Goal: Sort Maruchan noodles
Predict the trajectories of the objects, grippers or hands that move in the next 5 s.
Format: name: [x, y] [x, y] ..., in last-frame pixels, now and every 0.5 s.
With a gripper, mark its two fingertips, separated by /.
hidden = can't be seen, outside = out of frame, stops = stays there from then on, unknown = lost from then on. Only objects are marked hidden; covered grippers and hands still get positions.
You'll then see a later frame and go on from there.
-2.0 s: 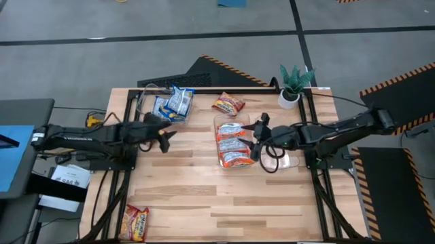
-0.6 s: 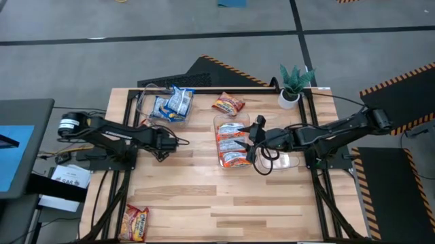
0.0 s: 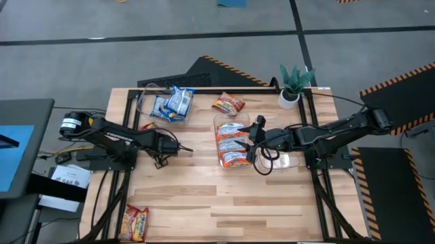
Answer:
red Maruchan noodle packet: [152, 135] [176, 151] [190, 161] [189, 164] [189, 165] [191, 164] [194, 162] [194, 160] [198, 161] [204, 147] [205, 150]
robot's left gripper: [157, 150]/[157, 150] [175, 158]/[175, 158] [184, 148]/[184, 148] [183, 153]/[183, 153] [193, 175]/[190, 183] [194, 169]/[193, 177] [194, 166]/[194, 174] [193, 166]/[193, 166] [192, 159]/[192, 159] [201, 141]/[201, 141] [200, 142]/[200, 142]
robot's right gripper: [235, 141]/[238, 130] [235, 141]/[238, 130] [235, 141]/[238, 130] [235, 141]/[238, 130] [235, 141]/[238, 130] [235, 141]/[238, 130] [235, 142]/[238, 130] [235, 142]/[238, 130] [235, 142]/[238, 130] [232, 139]/[236, 127] [225, 145]/[227, 134]

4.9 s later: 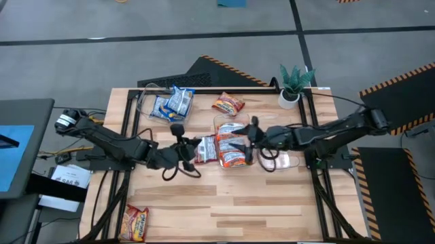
red Maruchan noodle packet: [205, 150] [205, 150] [205, 150] [205, 149] [202, 148] [203, 143] [237, 129] [277, 132] [275, 139] [273, 142] [273, 142]
robot's left gripper: [202, 139]/[202, 139] [191, 155]/[191, 155] [187, 155]/[187, 155] [186, 155]/[186, 155] [185, 154]/[185, 154] [176, 155]/[176, 155] stops
robot's right gripper: [229, 144]/[232, 132] [209, 150]/[210, 139] [202, 157]/[202, 147] [204, 157]/[205, 147] [206, 151]/[206, 151] [197, 149]/[197, 149] [237, 136]/[237, 136] [274, 132]/[274, 132] [272, 132]/[274, 130] [234, 122]/[236, 119] [221, 94]/[228, 89]

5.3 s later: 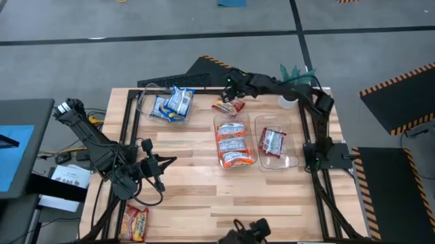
red Maruchan noodle packet: [228, 104] [227, 104] [226, 103] [238, 111] [258, 125] [274, 144] [276, 157] stops
robot's left gripper: [177, 158]/[177, 158] [177, 158]/[177, 158] [177, 158]/[177, 158] [177, 158]/[177, 158] [177, 158]/[177, 158] [178, 159]/[178, 159] [178, 159]/[178, 159] [178, 159]/[178, 159] [177, 145]/[177, 145] [188, 155]/[188, 155] [184, 159]/[184, 159]
robot's right gripper: [229, 94]/[238, 90] [229, 102]/[238, 100] [233, 101]/[234, 100] [231, 92]/[231, 92] [247, 101]/[247, 100] [278, 132]/[278, 132] [276, 148]/[277, 147] [271, 148]/[275, 142] [252, 138]/[256, 131] [233, 138]/[235, 130] [231, 137]/[233, 129]

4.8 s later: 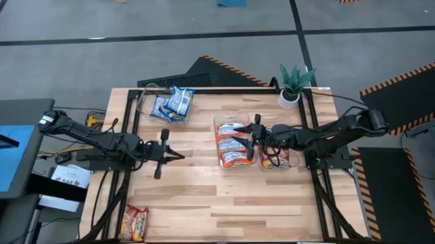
red Maruchan noodle packet: [135, 224] [135, 224] [135, 224] [135, 224] [134, 224] [155, 215] [197, 181] [190, 176] [190, 177] [192, 175] [193, 173]
robot's left gripper: [185, 157]/[185, 157] [180, 180]/[179, 183] [158, 201]/[155, 212] [133, 224]/[133, 232] [128, 226]/[128, 226] [154, 205]/[154, 205] [188, 177]/[188, 177] [188, 181]/[188, 181] [176, 173]/[177, 181] [179, 173]/[180, 183] [184, 176]/[183, 187]

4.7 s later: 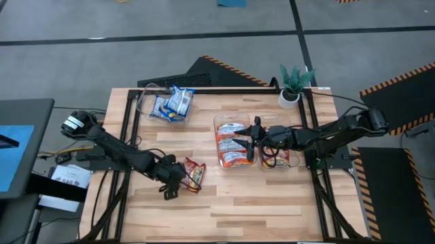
red Maruchan noodle packet: [192, 175] [193, 172] [194, 169] [209, 148] [232, 134] [264, 126] [271, 136] stops
robot's left gripper: [180, 176]/[181, 186] [185, 177]/[185, 187] [186, 178]/[186, 178] [200, 157]/[200, 157] [227, 146]/[227, 146] [258, 136]/[258, 136] [261, 127]/[261, 135] [228, 124]/[229, 134] [192, 142]/[191, 153] [178, 142]/[177, 153] [177, 137]/[177, 148]
robot's right gripper: [232, 139]/[234, 132] [233, 140]/[234, 132] [233, 139]/[234, 132] [234, 133]/[235, 125] [251, 140]/[251, 130] [254, 147]/[253, 137] [253, 148]/[253, 138] [253, 150]/[253, 140] [250, 144]/[250, 134] [247, 143]/[248, 133] [246, 143]/[247, 134]

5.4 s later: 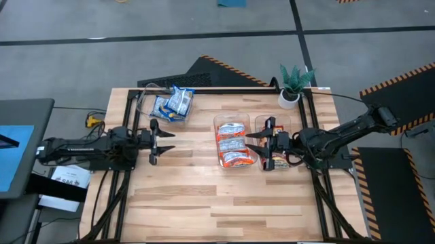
robot's right gripper: [246, 144]/[246, 135] [245, 143]/[246, 134] [245, 137]/[248, 128] [263, 138]/[263, 137] [270, 137]/[270, 137] [271, 138]/[271, 138] [270, 141]/[270, 141] [269, 145]/[268, 144] [269, 146]/[268, 144] [269, 146]/[269, 144] [272, 143]/[272, 141]

